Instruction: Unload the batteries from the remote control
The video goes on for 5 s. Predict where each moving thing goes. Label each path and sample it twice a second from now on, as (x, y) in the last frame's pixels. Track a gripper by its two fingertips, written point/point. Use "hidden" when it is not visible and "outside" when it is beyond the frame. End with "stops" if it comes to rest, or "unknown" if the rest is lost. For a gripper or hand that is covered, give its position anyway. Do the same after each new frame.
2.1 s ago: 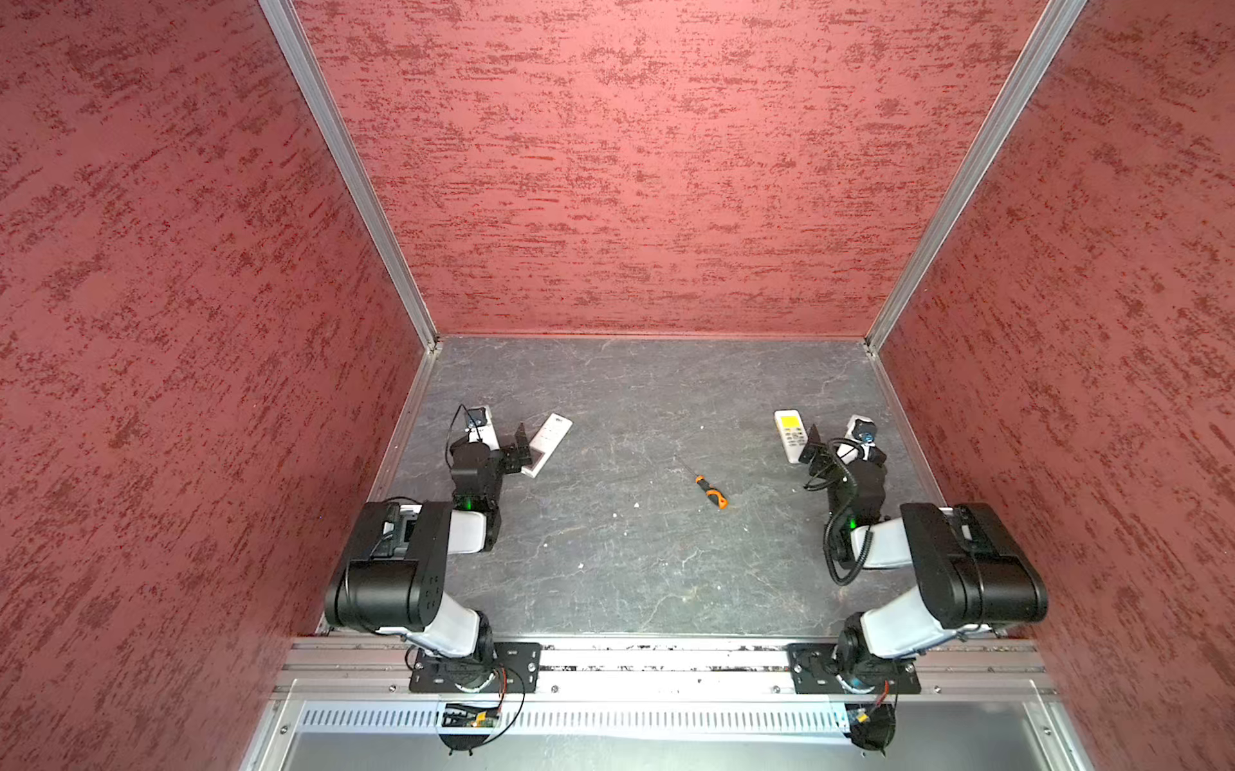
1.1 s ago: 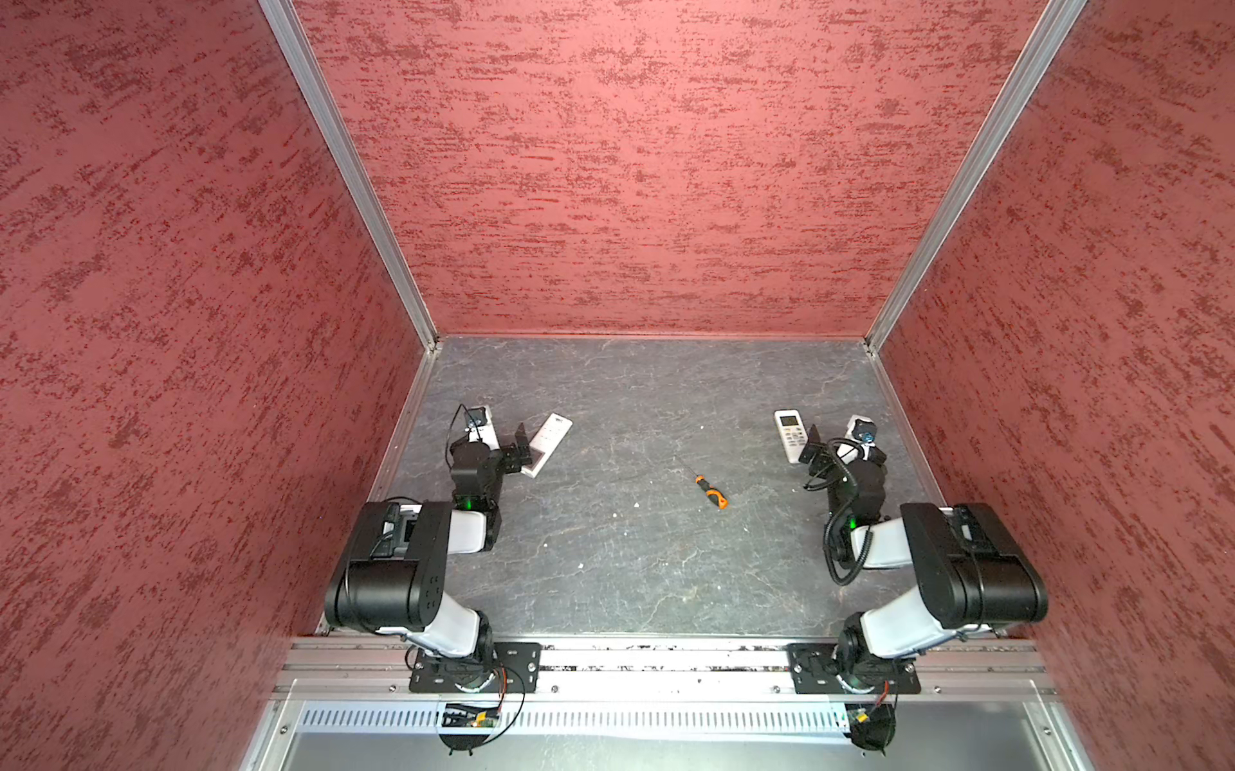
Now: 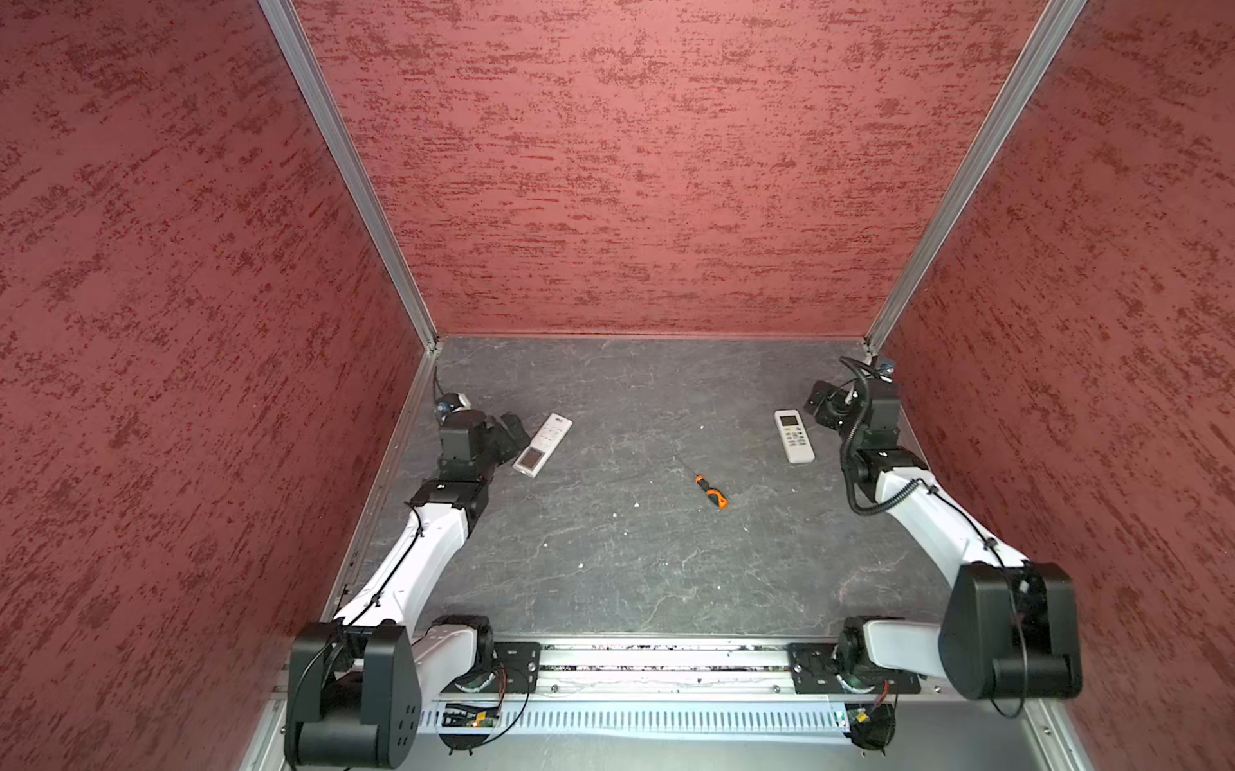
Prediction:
white remote control with backlit display: (793, 436) (793, 436) (793, 436) (790, 437) (763, 441) (726, 434) (705, 432) (694, 437) (689, 430) (681, 420) (679, 410)
robot's left gripper: (475, 441)/(516, 418) (521, 442)/(566, 426) (526, 458)/(571, 441) (528, 460)/(573, 442) (563, 464)/(606, 447) (634, 451)/(662, 440) (666, 433)/(691, 422) (682, 435)/(697, 427) (690, 421)/(694, 418) (676, 395)/(679, 392) (676, 388)/(678, 385)
robot's right gripper: (818, 384)/(863, 403) (790, 405)/(832, 414) (779, 432)/(817, 436) (775, 444)/(803, 446) (761, 454)/(784, 454) (714, 448)/(737, 444) (697, 455)/(719, 450) (687, 460)/(708, 453) (683, 454)/(705, 448) (679, 433)/(706, 435) (682, 413)/(694, 419)

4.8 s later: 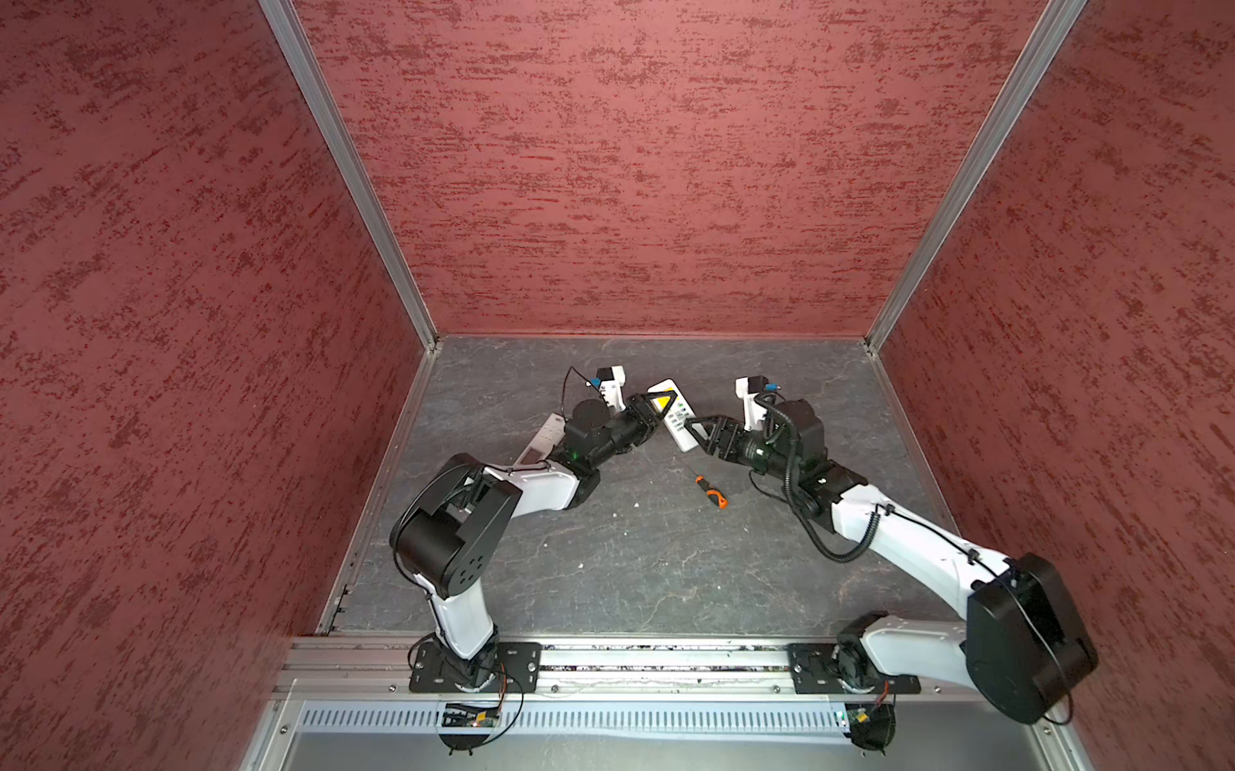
white remote control with backlit display: (675, 414) (683, 404) (689, 398) (685, 406) (674, 428) hidden hidden hidden hidden hidden (638, 419)
robot's left gripper: (673, 396)/(675, 393) (680, 384)/(681, 382) (688, 378)/(688, 375) (677, 397)/(682, 383) (642, 397)/(666, 372) (633, 443)/(655, 426) (643, 444)/(655, 433) (646, 445)/(653, 437) (644, 430)/(648, 424) (627, 412)/(629, 406) (625, 397)/(625, 393)
robot's right gripper: (686, 422)/(703, 429) (685, 410)/(693, 414) (687, 404)/(689, 406) (690, 408)/(693, 409) (681, 439)/(687, 435) (663, 453)/(669, 447) (659, 455)/(665, 449) (660, 458)/(665, 452) (650, 452)/(679, 429) (672, 442)/(703, 433) (666, 421)/(692, 428)

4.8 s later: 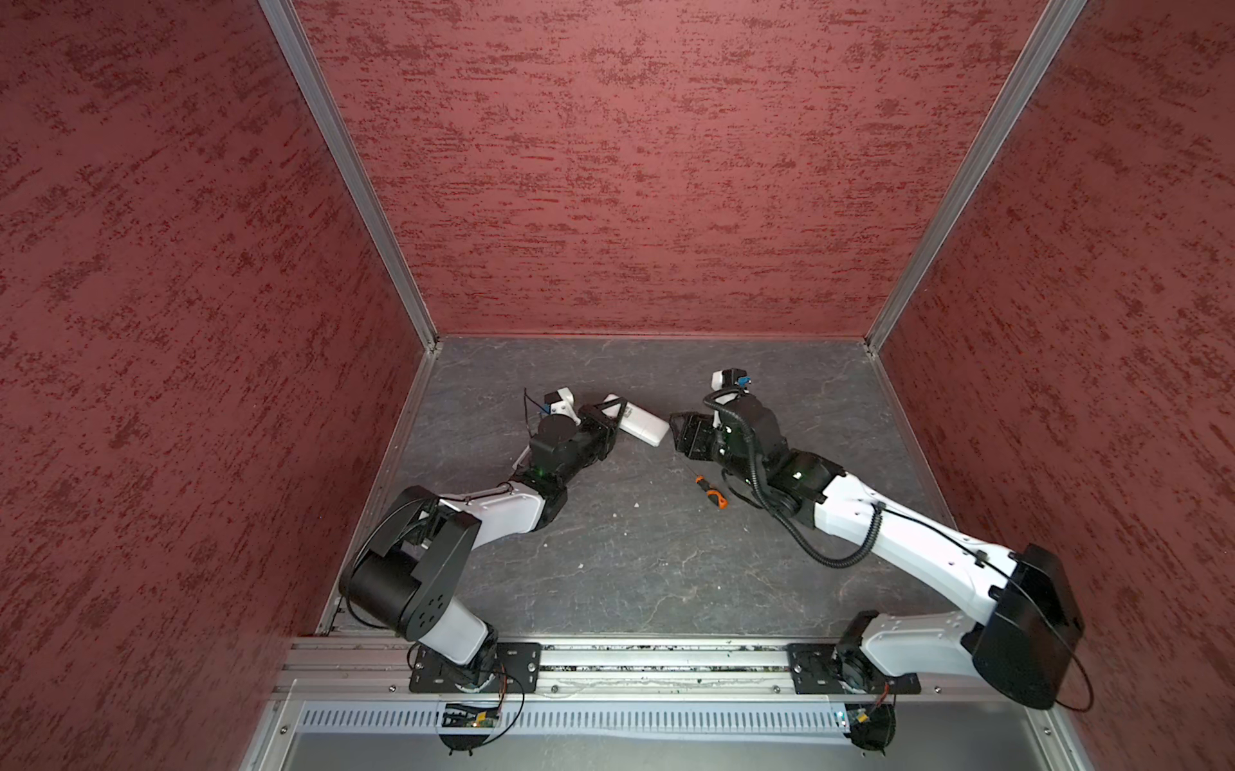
robot's right gripper: (671, 418)/(699, 422) (656, 417)/(681, 425) (658, 415)/(676, 423) stops

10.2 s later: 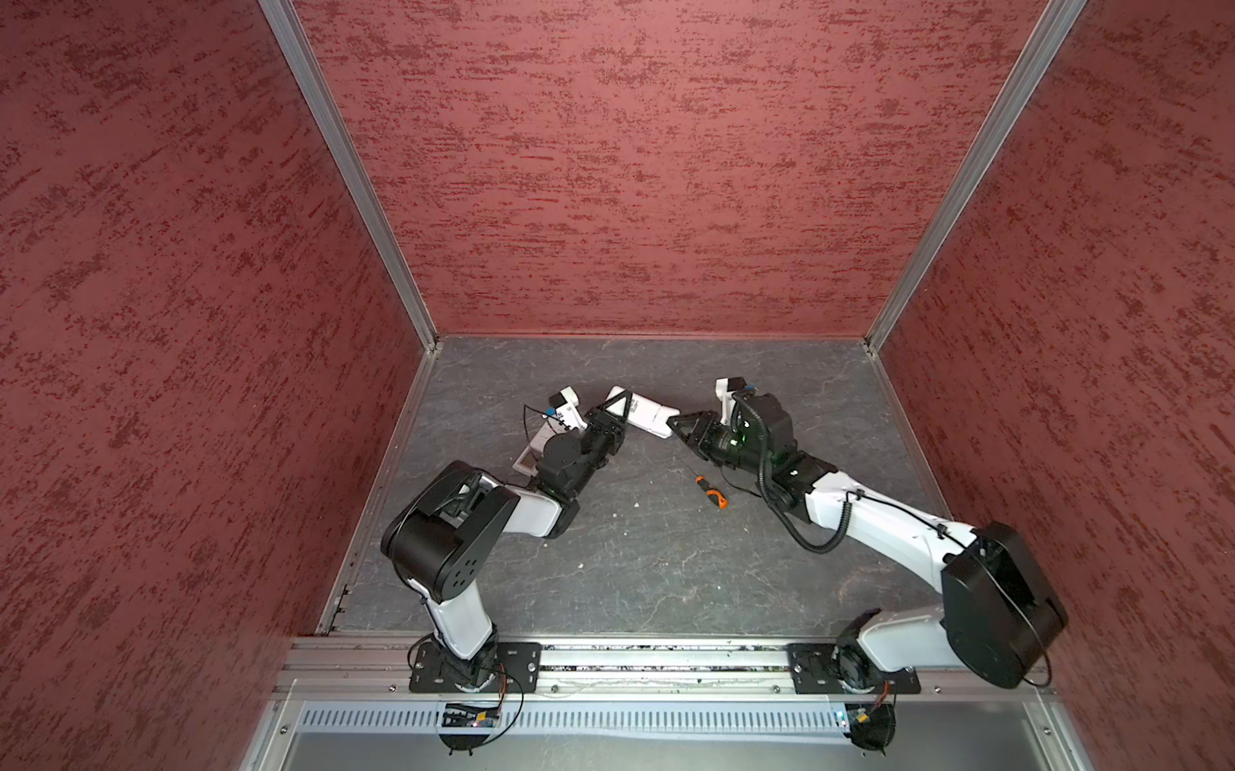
white remote control with backlit display: (643, 412) (646, 417) (647, 418) (642, 424) (645, 464) (648, 485) (651, 491) (652, 490) (652, 507) (650, 517) (650, 526)
small white battery cover: (664, 424) (667, 429) (670, 432) (670, 428) hidden hidden hidden (797, 445) (797, 445) hidden hidden
robot's left gripper: (631, 397)/(631, 393) (639, 401)/(640, 398) (639, 401)/(640, 398) (628, 396)/(629, 392) (632, 449)/(633, 445) (638, 468)/(641, 464) (643, 473)/(646, 469) (643, 472)/(647, 468) (644, 490)/(648, 486) (638, 501)/(645, 497) (630, 519)/(643, 510)
robot's right gripper: (668, 420)/(672, 425) (667, 418)/(670, 422) (667, 419)/(669, 421) (674, 414)/(675, 416) (739, 409)/(742, 410) (770, 443)/(773, 443) (788, 437)/(792, 437) (778, 436)/(798, 438) (768, 419)/(792, 424) (750, 424)/(774, 428) (741, 428)/(766, 432)

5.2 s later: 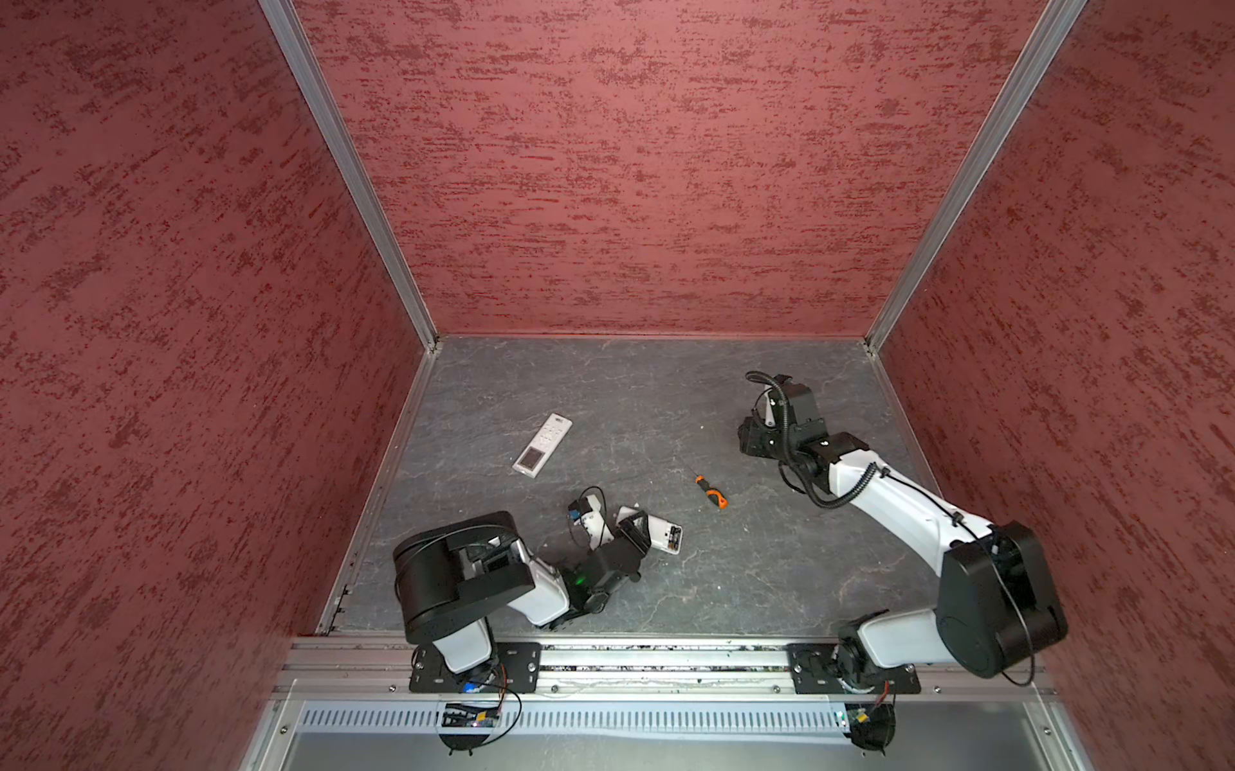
robot's left gripper: (629, 526)/(645, 515) (610, 543)/(629, 529) (581, 522)/(598, 507) (596, 499)/(615, 488) (603, 494)/(623, 484) (602, 494)/(622, 483) (602, 494)/(621, 482) (602, 493)/(621, 481) (598, 489)/(617, 476) (594, 475)/(613, 461) (596, 479)/(615, 465)
robot's right gripper: (740, 431)/(765, 435) (729, 443)/(755, 445) (708, 502)/(709, 502) (689, 563)/(689, 563) (679, 571)/(679, 571) (674, 561)/(674, 561) (674, 549)/(675, 549) (676, 543)/(677, 543) (691, 503)/(708, 500) (705, 487)/(725, 482) (704, 495)/(724, 489)

